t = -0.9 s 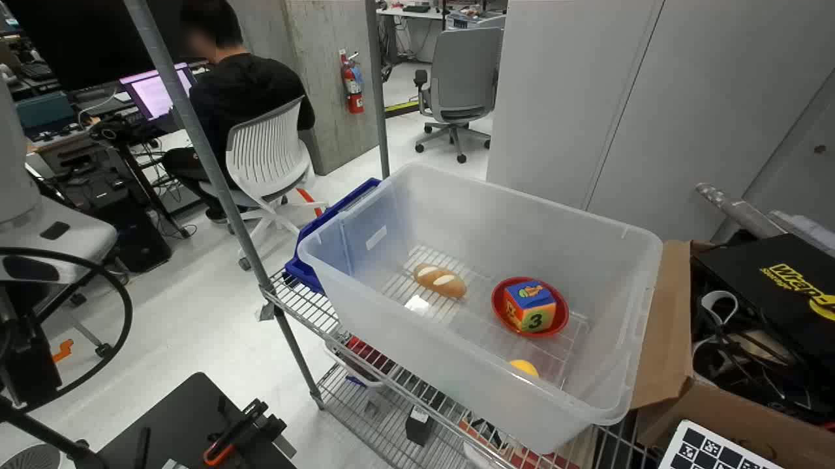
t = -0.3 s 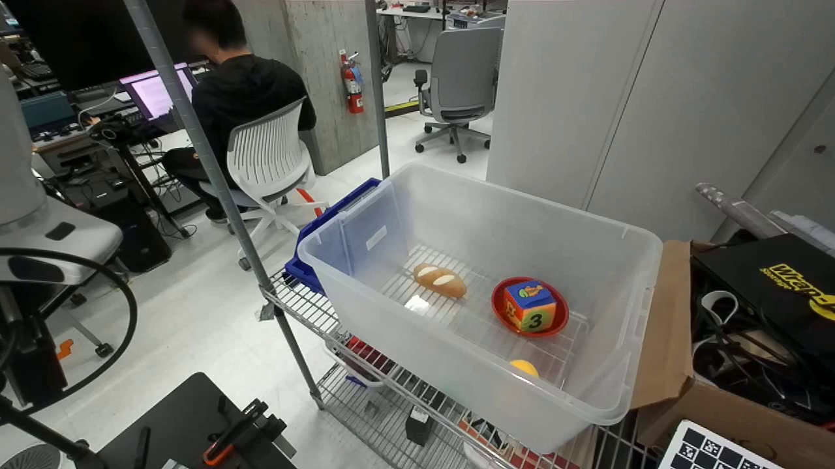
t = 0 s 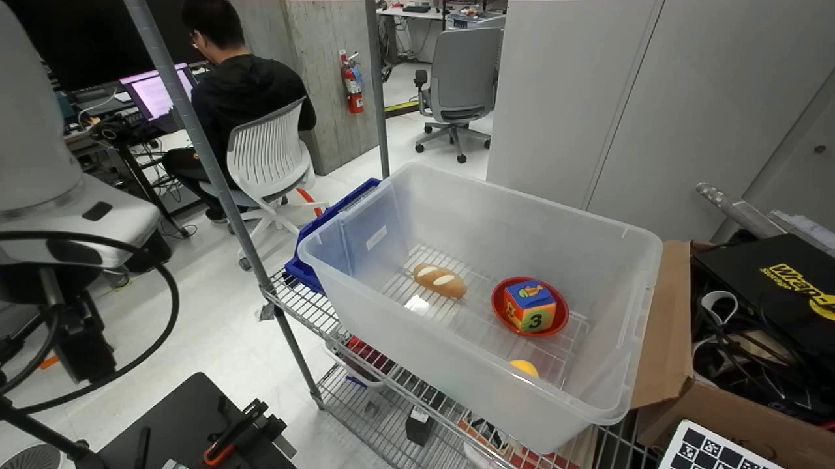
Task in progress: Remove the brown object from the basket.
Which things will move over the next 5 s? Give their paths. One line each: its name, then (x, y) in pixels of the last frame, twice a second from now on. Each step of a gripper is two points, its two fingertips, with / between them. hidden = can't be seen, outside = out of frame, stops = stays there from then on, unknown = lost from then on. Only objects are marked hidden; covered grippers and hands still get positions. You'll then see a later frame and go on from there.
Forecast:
brown toy bread loaf: (440, 280) (440, 280) (440, 280) (440, 280) (440, 280) (440, 280) (440, 280) (442, 282) (444, 284) (433, 269) (404, 220)
gripper: (102, 375)/(77, 321) (242, 270)/(206, 231) (324, 190)/(285, 160) (373, 172)/(342, 140) (446, 209)/(416, 181) (448, 235)/(422, 209) (452, 268)/(430, 241) (453, 278)/(435, 251) (459, 289)/(452, 278) (441, 272)/(439, 269) (421, 219)/(419, 217)

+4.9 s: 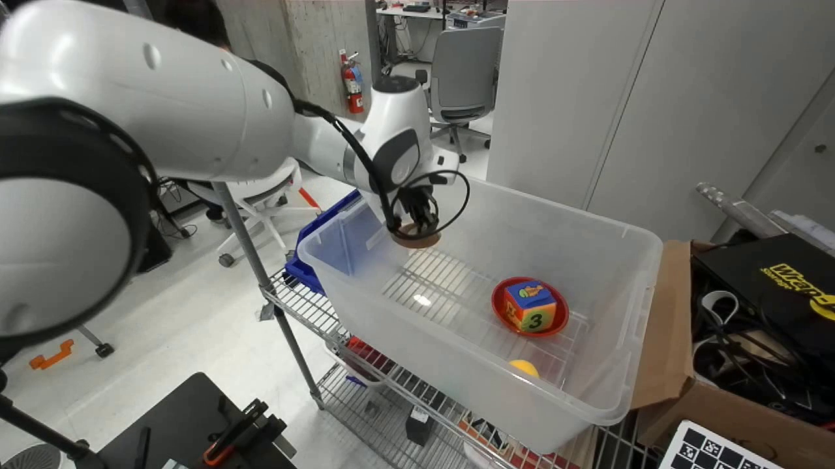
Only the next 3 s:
brown toy bread loaf: (414, 234) (379, 180) (344, 193) (312, 212) (305, 238) hidden hidden
gripper: (423, 232)/(421, 229) (391, 176)/(389, 173) (345, 175)/(342, 173) (325, 207)/(321, 205) (317, 234)/(313, 232) (323, 242)/(312, 240) (331, 234)/(299, 229)

